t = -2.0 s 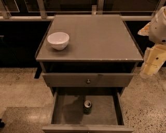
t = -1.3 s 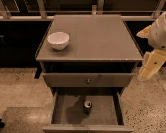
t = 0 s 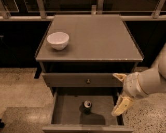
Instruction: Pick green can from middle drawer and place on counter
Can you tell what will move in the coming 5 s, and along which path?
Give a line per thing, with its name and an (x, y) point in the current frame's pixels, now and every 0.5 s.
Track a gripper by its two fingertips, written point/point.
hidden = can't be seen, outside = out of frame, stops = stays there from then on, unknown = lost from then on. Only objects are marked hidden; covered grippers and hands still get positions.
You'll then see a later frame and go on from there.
robot gripper: (113, 75)/(113, 115) (114, 90)/(109, 128) (111, 100)/(105, 132) (109, 104)/(102, 132) (105, 104)/(99, 132) (99, 103)/(94, 130) (93, 102)/(89, 127) (89, 98)/(85, 122) (87, 95)/(84, 119) (84, 99)/(82, 114) (84, 101)/(82, 112)

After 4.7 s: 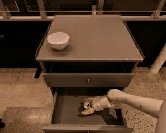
green can: (87, 108) (87, 108) (87, 108) (89, 111) (91, 114) (92, 111) (92, 108) (91, 101) (89, 82) (88, 81) (89, 73)
robot gripper: (84, 101)/(81, 113) (84, 101)/(82, 111) (84, 101)/(82, 110) (85, 104)/(84, 113) (87, 105)/(84, 116) (87, 102)/(84, 113) (86, 98)/(83, 111) (84, 90)/(81, 105) (82, 72)/(78, 90) (80, 71)/(78, 89) (81, 64)/(80, 82)

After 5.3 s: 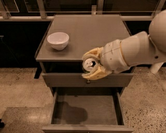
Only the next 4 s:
green can: (91, 65) (96, 46) (99, 31) (97, 31) (97, 35) (98, 41) (98, 44) stops
robot gripper: (83, 58)/(82, 76) (88, 39)/(89, 55) (91, 22)/(92, 37) (90, 21)/(91, 34) (91, 26)/(92, 37) (93, 33)/(93, 43) (92, 35)/(92, 44) (93, 35)/(92, 45) (92, 35)/(92, 48)

